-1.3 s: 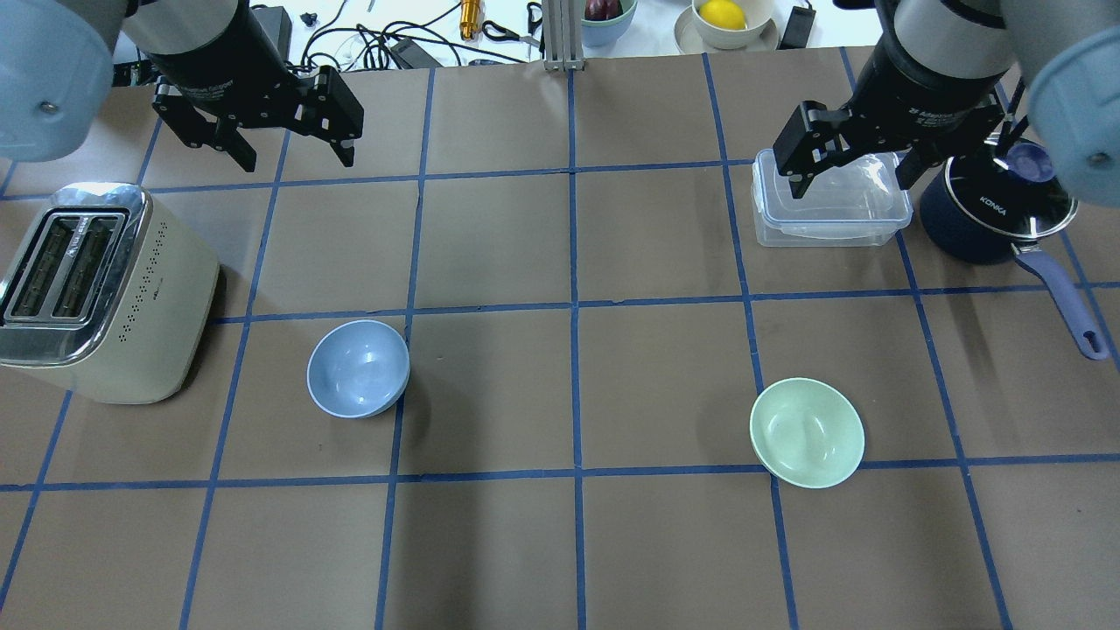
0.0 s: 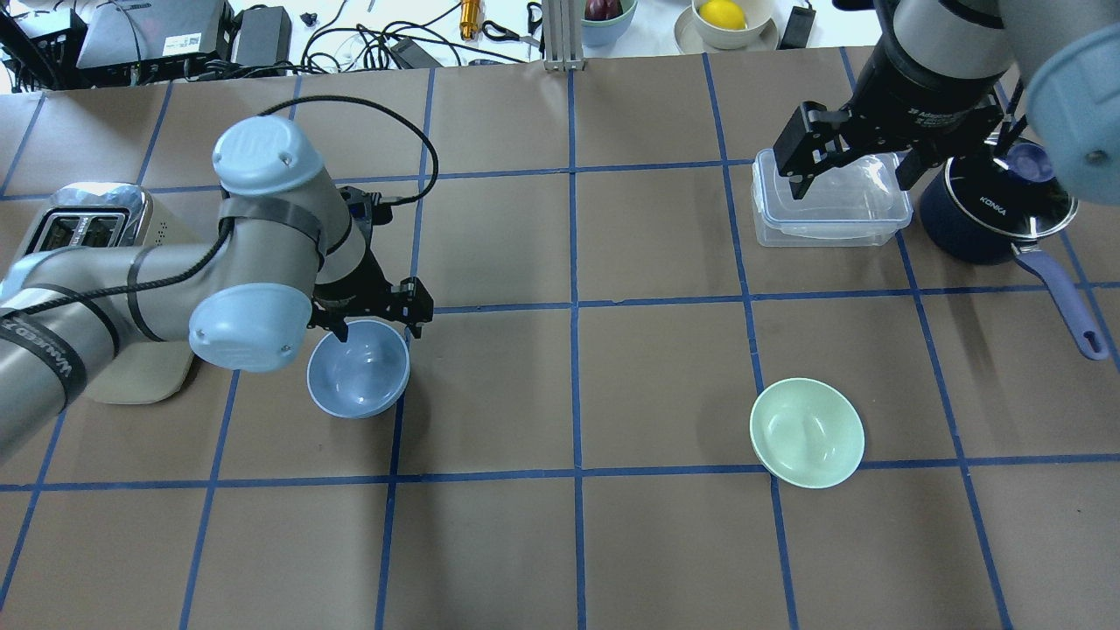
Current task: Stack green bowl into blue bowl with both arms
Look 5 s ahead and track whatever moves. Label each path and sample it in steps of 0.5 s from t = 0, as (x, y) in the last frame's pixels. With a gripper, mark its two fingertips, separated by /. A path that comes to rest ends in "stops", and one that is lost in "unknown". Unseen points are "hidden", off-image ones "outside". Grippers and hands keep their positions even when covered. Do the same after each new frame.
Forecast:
blue bowl: (359, 369) (362, 362) (366, 356) (438, 317) (506, 308) (540, 304) (555, 298) stops
robot's left gripper: (349, 336)/(416, 332) (375, 357)/(434, 354) (415, 354)/(421, 354) (474, 313)/(479, 313) (562, 293)/(566, 293) (588, 291)/(592, 290) (520, 247)/(557, 239) (357, 167)/(434, 154) (262, 169)/(350, 162) (235, 160)/(325, 160) (226, 165)/(317, 166)
robot's right gripper: (799, 189)/(896, 182) (799, 186)/(897, 179) (801, 185)/(899, 178) (803, 186)/(901, 179) (803, 187)/(901, 180) (804, 187)/(902, 179) (804, 186)/(902, 179) (809, 192)/(906, 184) (854, 239)/(941, 235) (844, 353)/(921, 351) (841, 429)/(916, 427)

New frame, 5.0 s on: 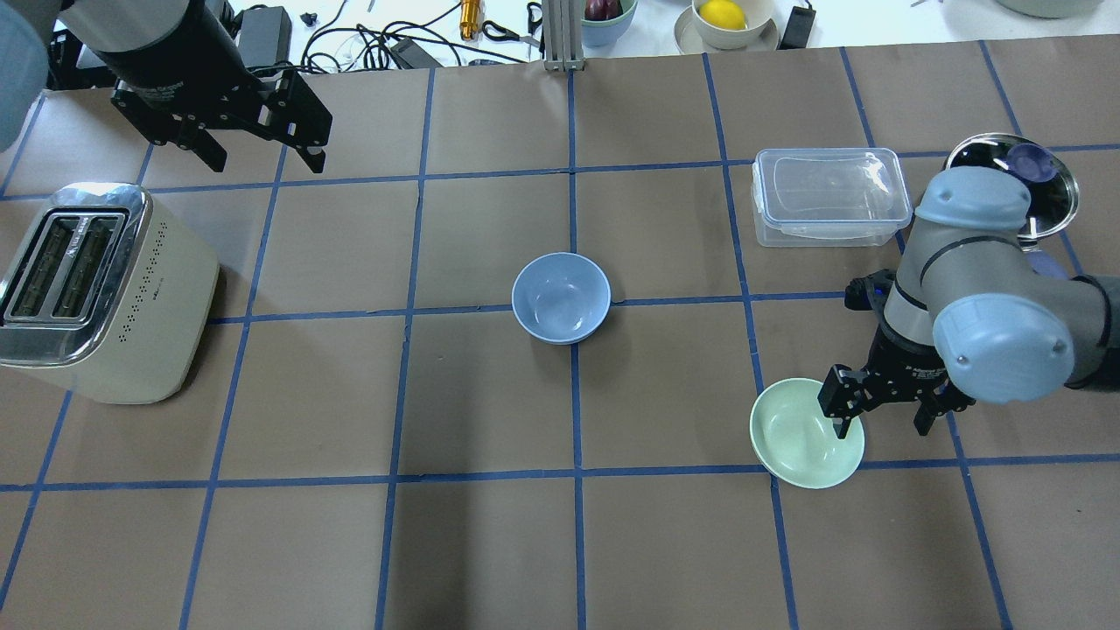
green bowl: (807, 432) (806, 423) (805, 414) (775, 302) (669, 214) (565, 242) (563, 270) (562, 290) stops
robot's left gripper: (226, 165)/(317, 165) (198, 184)/(294, 186) (197, 159)/(293, 162) (219, 153)/(312, 153) stops
robot's right gripper: (842, 428)/(917, 426) (833, 438)/(891, 437) (852, 417)/(856, 417) (828, 301)/(831, 301) (722, 208)/(725, 208) (616, 247)/(620, 248) (605, 272)/(622, 273) (613, 223)/(679, 227) (691, 161)/(776, 167) (781, 170)/(869, 169) (794, 191)/(890, 190)

